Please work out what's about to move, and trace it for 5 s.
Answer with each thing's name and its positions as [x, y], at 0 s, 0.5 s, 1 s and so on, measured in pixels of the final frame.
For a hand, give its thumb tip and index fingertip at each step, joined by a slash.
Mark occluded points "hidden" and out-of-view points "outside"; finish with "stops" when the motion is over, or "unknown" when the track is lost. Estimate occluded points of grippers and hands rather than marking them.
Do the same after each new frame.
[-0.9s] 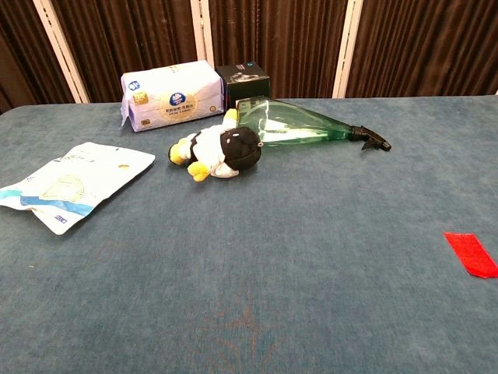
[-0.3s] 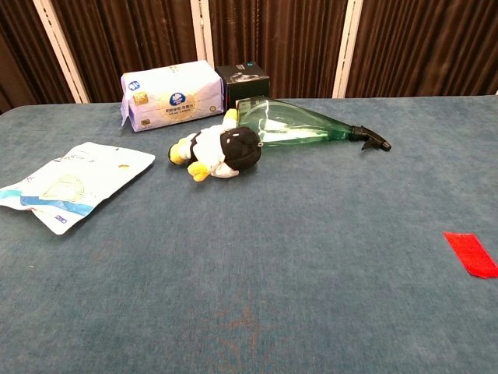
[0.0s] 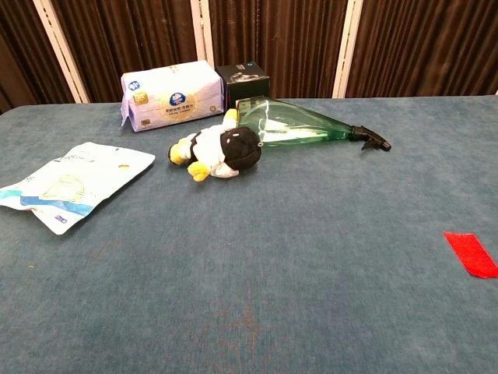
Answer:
black robot hand: outside outside [496, 299]/[496, 271] [493, 291]/[496, 266] [481, 281]/[487, 261] [472, 274]/[480, 261] [469, 268]/[480, 262] [471, 262]/[481, 259] [474, 256]/[484, 254] outside outside

